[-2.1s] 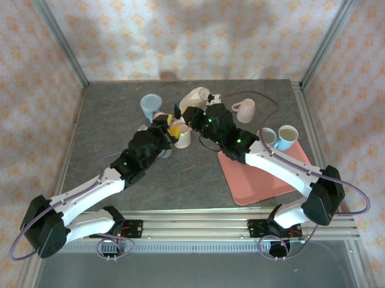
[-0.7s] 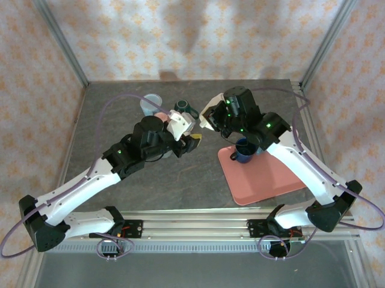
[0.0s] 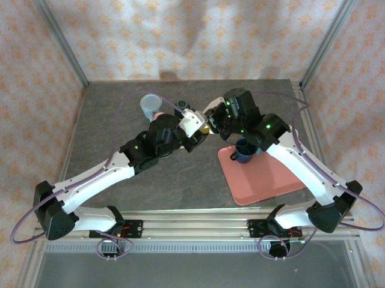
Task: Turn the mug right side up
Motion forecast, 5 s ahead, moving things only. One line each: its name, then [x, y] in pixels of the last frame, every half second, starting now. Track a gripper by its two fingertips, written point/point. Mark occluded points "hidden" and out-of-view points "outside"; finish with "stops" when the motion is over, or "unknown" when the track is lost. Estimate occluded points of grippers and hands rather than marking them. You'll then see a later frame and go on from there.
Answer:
white mug: [215, 115] [216, 114] [217, 114] [215, 115] [209, 121] [207, 126] [206, 131] [209, 139] [213, 150] [215, 159] [214, 156]
left gripper: [210, 128]/[200, 118] [210, 127]/[202, 118] [211, 125]/[205, 118] [209, 124]/[205, 119] [203, 126]/[201, 123] [203, 128]/[201, 126] [204, 129]/[203, 127] [205, 138]/[204, 135] [207, 151]/[206, 148] [208, 162]/[208, 158] [207, 161]/[207, 156]
right gripper: [204, 115]/[208, 110] [205, 113]/[209, 109] [207, 112]/[211, 108] [206, 111]/[210, 106] [206, 114]/[211, 107] [224, 126]/[228, 117] [232, 143]/[232, 134] [237, 147]/[239, 136] [245, 144]/[250, 130] [247, 139]/[252, 126] [241, 142]/[246, 132]

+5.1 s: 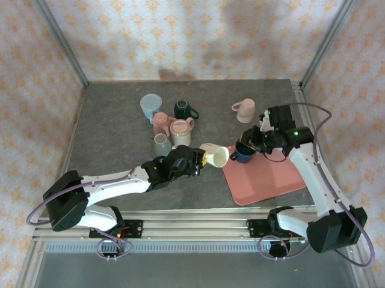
white mug: [214, 155] [209, 148] [206, 141] [206, 142] [208, 143] [219, 147] [245, 155] [278, 161] [294, 161] [295, 157] [295, 156]
left gripper: [207, 160]/[207, 155] [202, 152]/[202, 147] [198, 145]/[198, 140] [199, 143]/[199, 137] [198, 142]/[197, 132] [187, 145]/[187, 129] [177, 143]/[182, 130] [183, 138]/[187, 129] [186, 138]/[186, 130] stops
right gripper: [240, 142]/[245, 133] [231, 148]/[232, 139] [223, 152]/[220, 143] [220, 153]/[218, 146] [219, 152]/[218, 148] [232, 154]/[230, 150] [255, 159]/[253, 154] [284, 162]/[281, 157] [301, 163]/[298, 156] [303, 161]/[300, 153] [303, 159]/[301, 151]

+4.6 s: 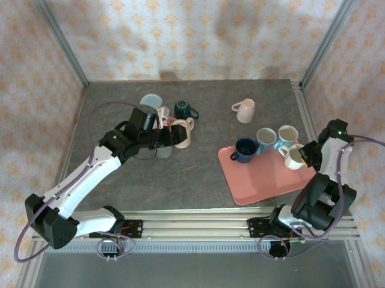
pale pink mug: [245, 111] [245, 111] [245, 111] [245, 111] [245, 111] [245, 111] [244, 110] [235, 116] [222, 123] stops
left gripper: [186, 138]/[186, 130] [186, 138]/[186, 130] [192, 139]/[192, 131] [197, 140]/[197, 132] [196, 140]/[196, 133] [195, 140]/[195, 133] [195, 141]/[195, 133] [194, 141]/[195, 134] [193, 143]/[193, 135] [191, 143]/[191, 135] [185, 142]/[185, 134]
right gripper: [303, 161]/[300, 153] [303, 158]/[301, 151] [277, 137]/[273, 130] [251, 117]/[246, 110] [250, 110]/[237, 98] [250, 109]/[237, 100] [246, 108]/[237, 103] [235, 114]/[231, 110] [224, 122]/[220, 118] [220, 122]/[215, 116] [217, 124]/[210, 116]

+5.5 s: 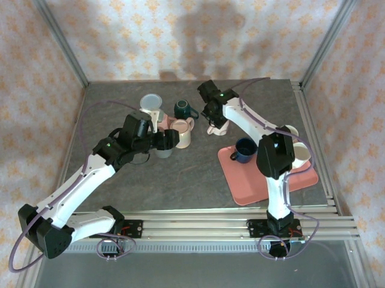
pale pink mug: [220, 124] [220, 124] [220, 124] [219, 123] [210, 103] [197, 82] [192, 76] stops
left gripper: [179, 141]/[179, 132] [176, 141]/[176, 132] [173, 141]/[173, 132] [171, 139]/[170, 130] [171, 133]/[169, 119] [175, 112]/[170, 98] [180, 99]/[175, 86] [182, 97]/[180, 86] [184, 95]/[183, 85] [184, 94]/[184, 85] [185, 92]/[186, 85]
right gripper: [214, 127]/[206, 119] [214, 128]/[206, 122] [214, 130]/[207, 125] [213, 130]/[207, 126] [203, 110]/[203, 105] [192, 90]/[196, 86] [188, 86]/[193, 82] [188, 87]/[193, 82] [189, 89]/[193, 83] [193, 91]/[194, 84] [196, 94]/[194, 84]

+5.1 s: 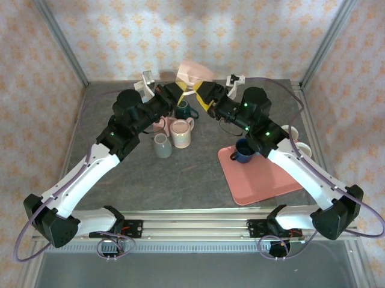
pale pink mug: [194, 76] [194, 89] [214, 133] [217, 139] [221, 142] [224, 146] [227, 149] stops
left gripper: [185, 91]/[186, 85] [188, 100]/[186, 95] [206, 140]/[204, 137] [215, 149]/[212, 146] [219, 153]/[216, 151] [222, 158]/[219, 156] [225, 162]/[222, 159] [228, 163]/[221, 158] [219, 154]/[210, 150] [203, 140]/[194, 138] [185, 154]/[183, 146]
right gripper: [196, 95]/[194, 85] [227, 104]/[230, 94] [269, 116]/[270, 107] [264, 127]/[266, 118] [262, 127]/[265, 119] [260, 128]/[263, 120] [260, 128]/[263, 120] [260, 128]/[263, 120] [257, 130]/[260, 122] [254, 133]/[257, 124] [232, 182]/[230, 172]

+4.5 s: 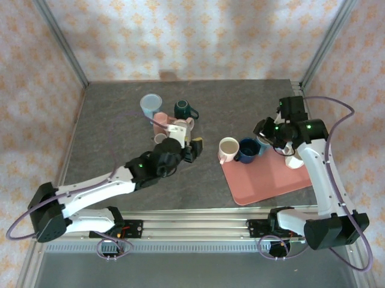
pale pink mug: [228, 149] [228, 149] [228, 149] [228, 148] [228, 145] [227, 142] [229, 130] [230, 125] [230, 125] [230, 125] hidden
pink tray: [267, 169] [267, 169] [267, 169] [267, 169] [266, 167] [266, 165] [264, 158] stops
dark blue mug: [247, 151] [247, 151] [247, 151] [247, 150] [247, 148] [247, 145] [247, 137] [248, 133] stops
light blue mug: [265, 140] [265, 140] [265, 140] [265, 140] [265, 138] [265, 137] [268, 131] stops
left gripper: [203, 140]/[194, 138] [185, 154]/[183, 146] [180, 154]/[179, 146] [178, 154]/[177, 146] [177, 155]/[175, 146] [175, 155]/[174, 146] [174, 154]/[172, 145] [171, 154]/[170, 146] [162, 153]/[160, 144] [158, 150]/[156, 140] [162, 144]/[161, 134]
right gripper: [254, 133]/[257, 124] [232, 182]/[230, 172] [231, 190]/[223, 186] [232, 191]/[225, 190] [230, 188]/[222, 188] [227, 185]/[220, 185] [223, 170]/[215, 169] [221, 163]/[213, 161] [211, 157]/[207, 151] [205, 152]/[204, 143] [205, 148]/[205, 139]

